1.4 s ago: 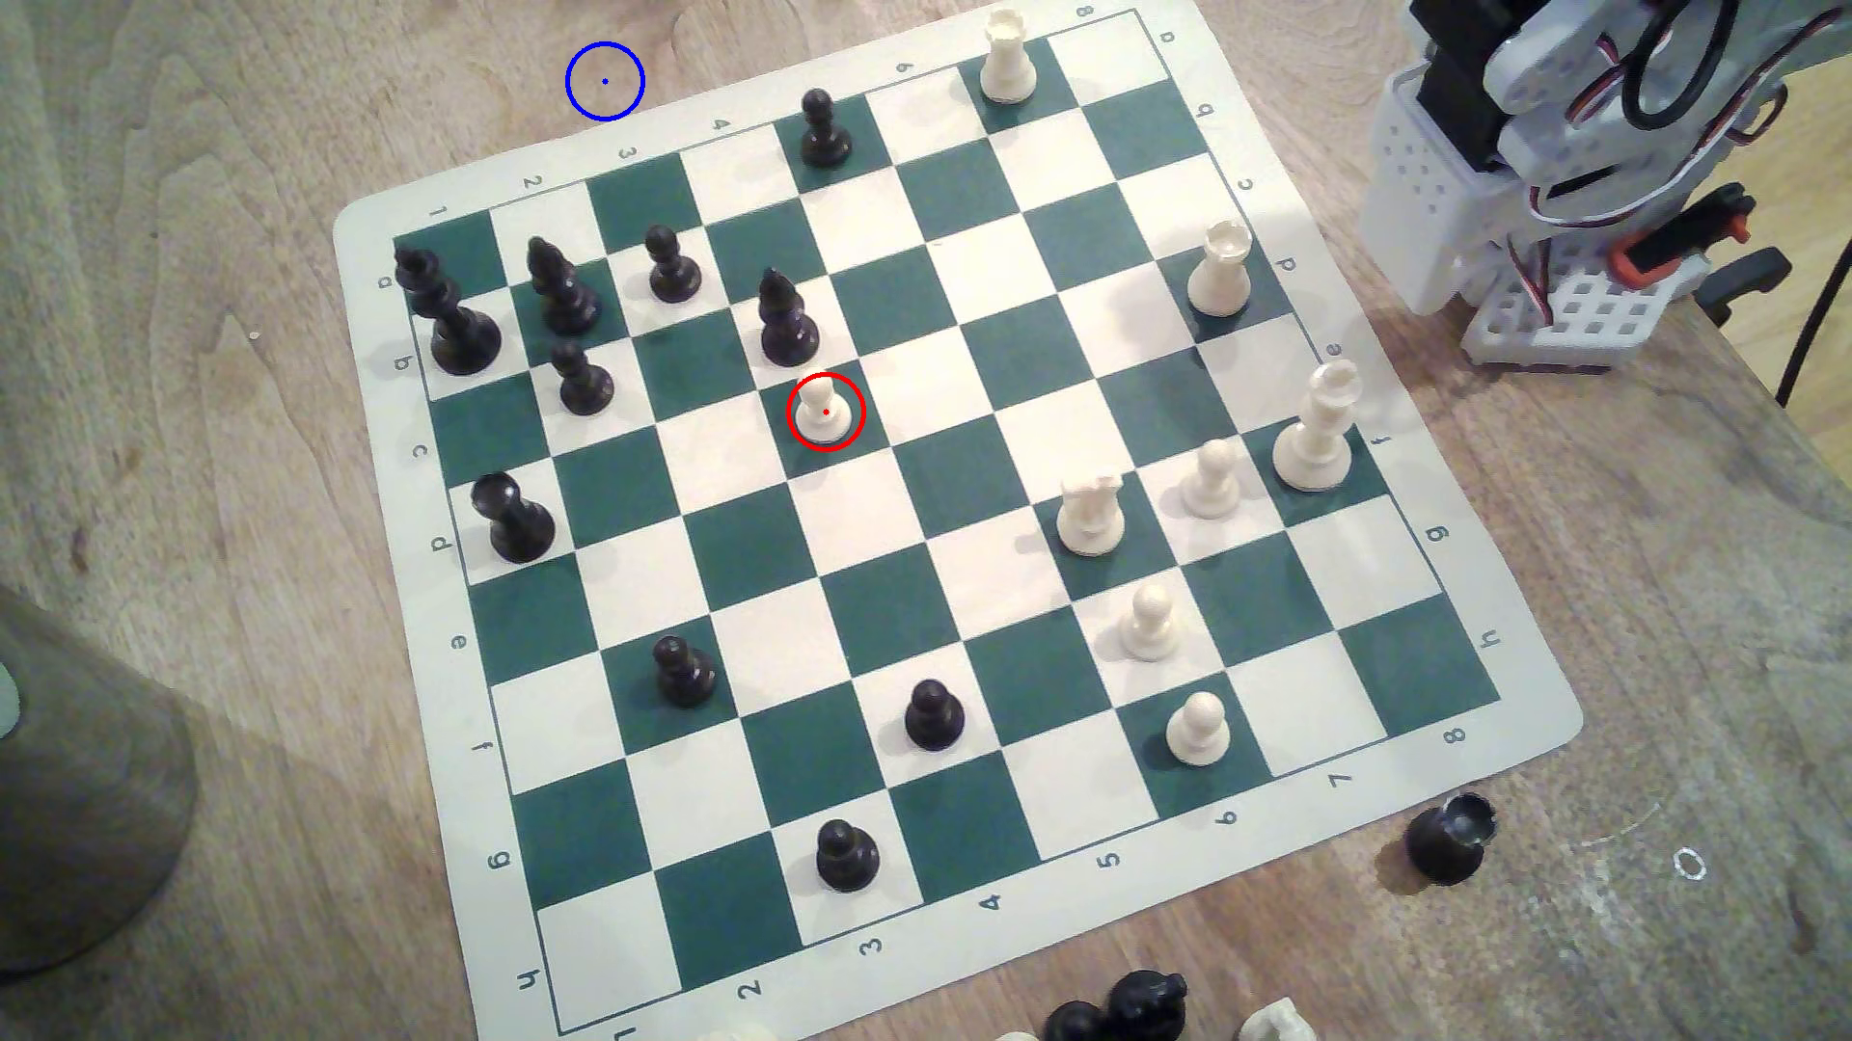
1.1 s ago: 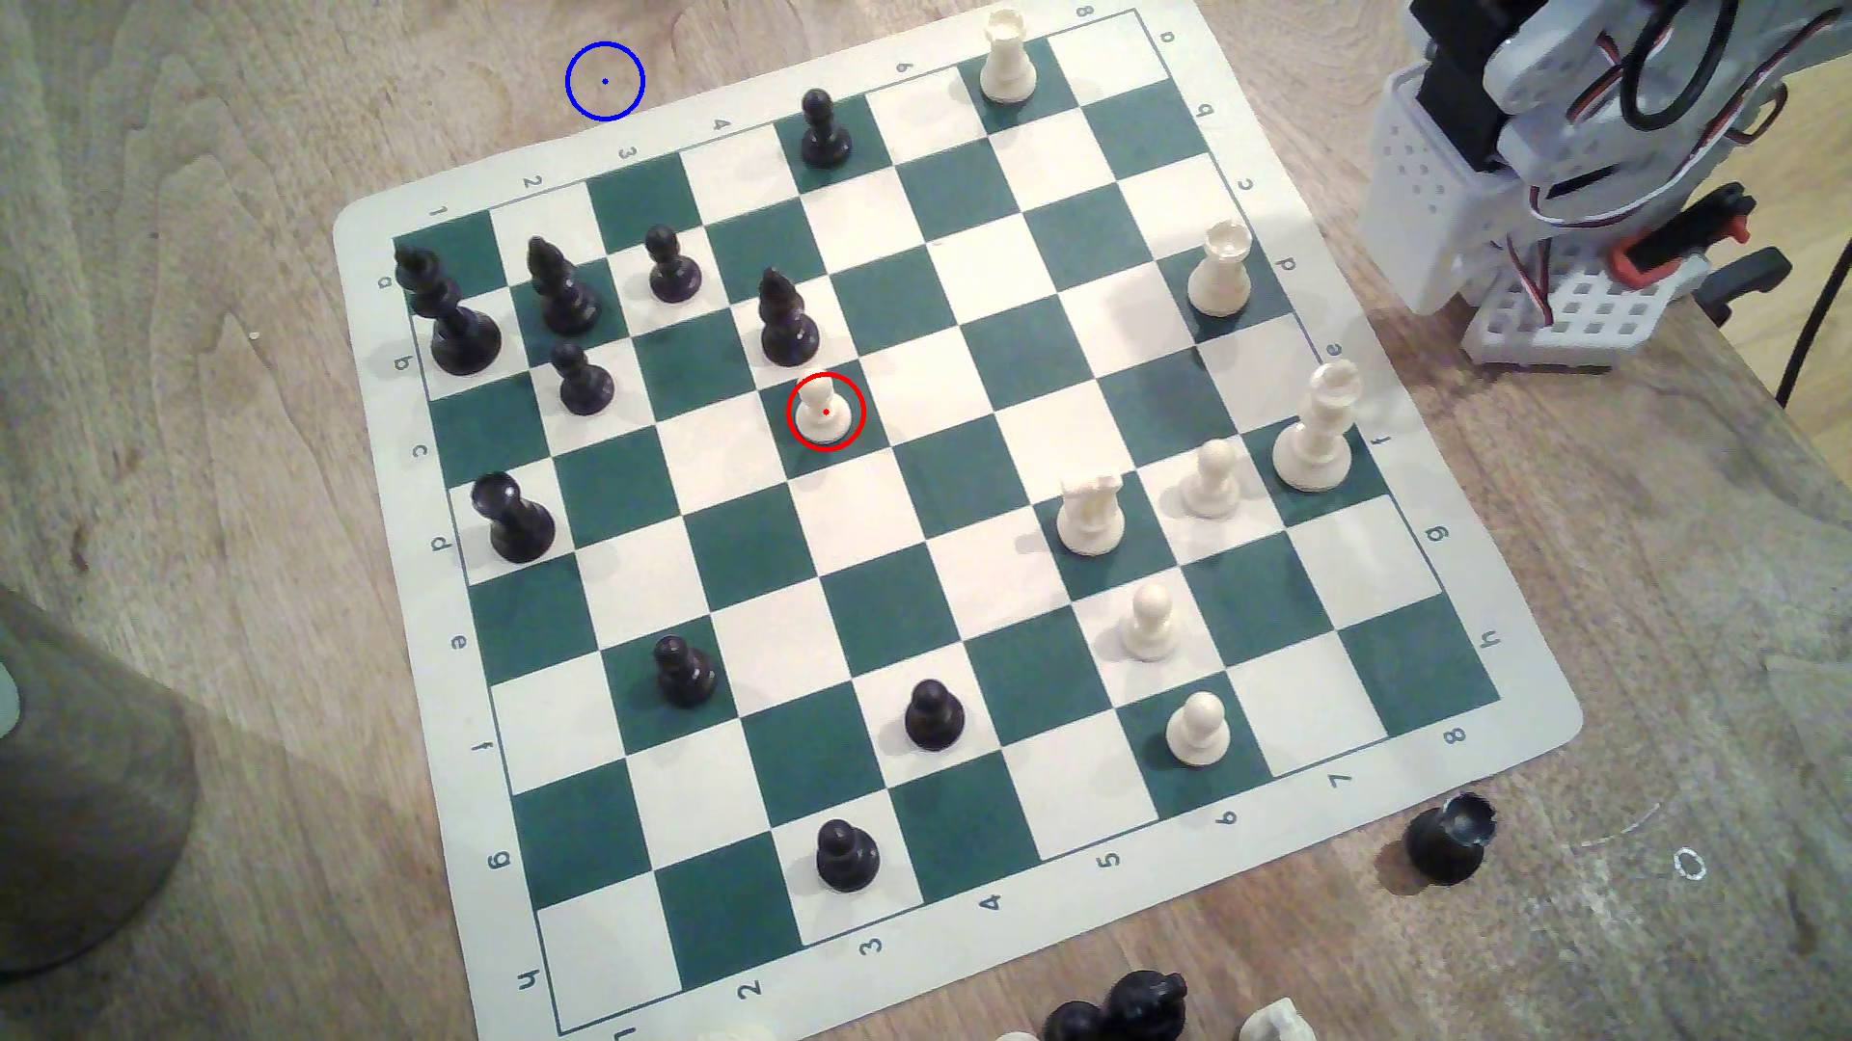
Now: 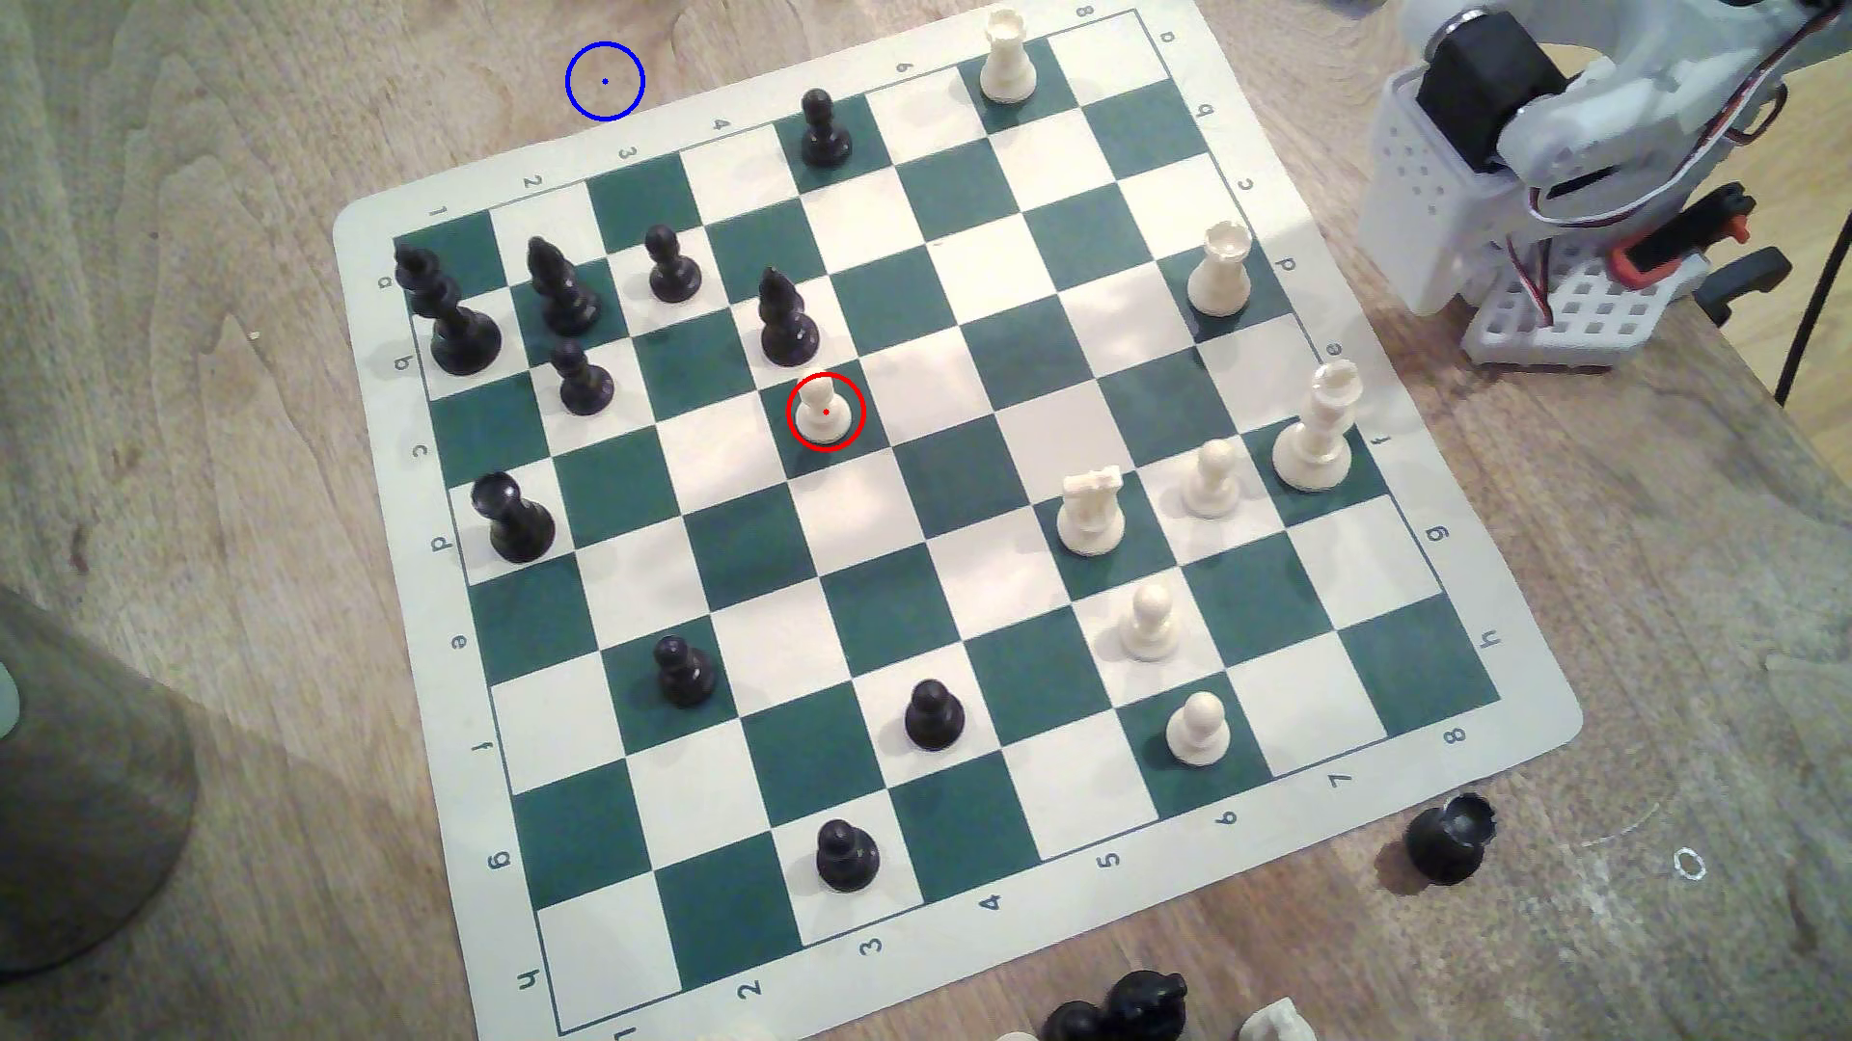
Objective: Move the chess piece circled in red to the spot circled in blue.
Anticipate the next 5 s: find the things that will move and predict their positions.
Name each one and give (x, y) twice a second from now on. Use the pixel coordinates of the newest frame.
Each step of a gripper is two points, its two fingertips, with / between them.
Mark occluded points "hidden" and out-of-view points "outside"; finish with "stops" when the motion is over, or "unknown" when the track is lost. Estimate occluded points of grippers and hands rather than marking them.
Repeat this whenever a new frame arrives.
white pawn: (822, 408) (822, 408) (822, 408) (822, 408) (822, 408) (822, 408) (822, 408) (819, 387) (785, 324) (716, 182) (638, 63)
robot gripper: outside (972, 101)/(940, 55) (917, 356)/(917, 292) (891, 421)/(891, 355) (816, 445)/(828, 379) (810, 462)/(820, 391) (810, 451)/(823, 395) (805, 413)/(822, 373) (763, 343)/(787, 306) (688, 197)/(719, 164) (621, 80)/(627, 43)

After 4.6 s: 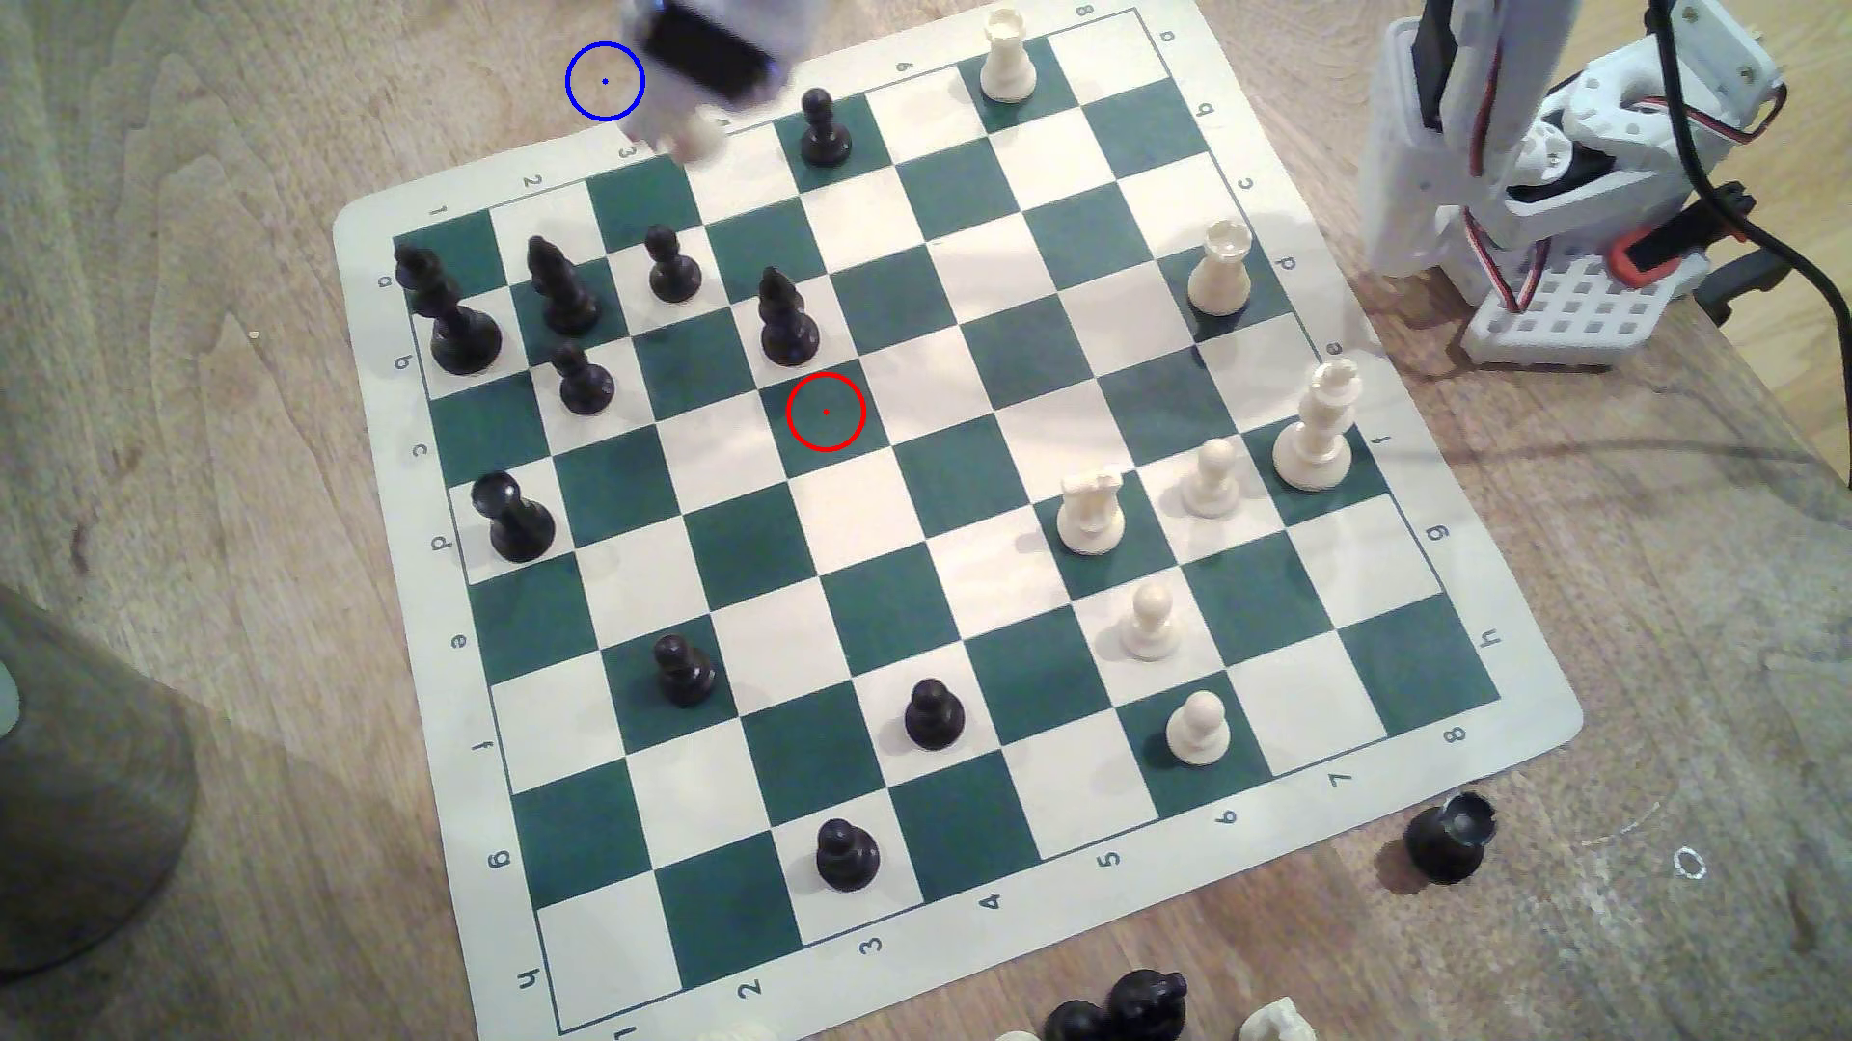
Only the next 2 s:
white pawn: (692, 130) (625, 46) (605, 67) (581, 42) (590, 51)
robot gripper: (663, 145)/(694, 113) (611, 64)/(611, 26) (602, 84)/(602, 46) (583, 62)/(571, 22) (590, 74)/(571, 29)

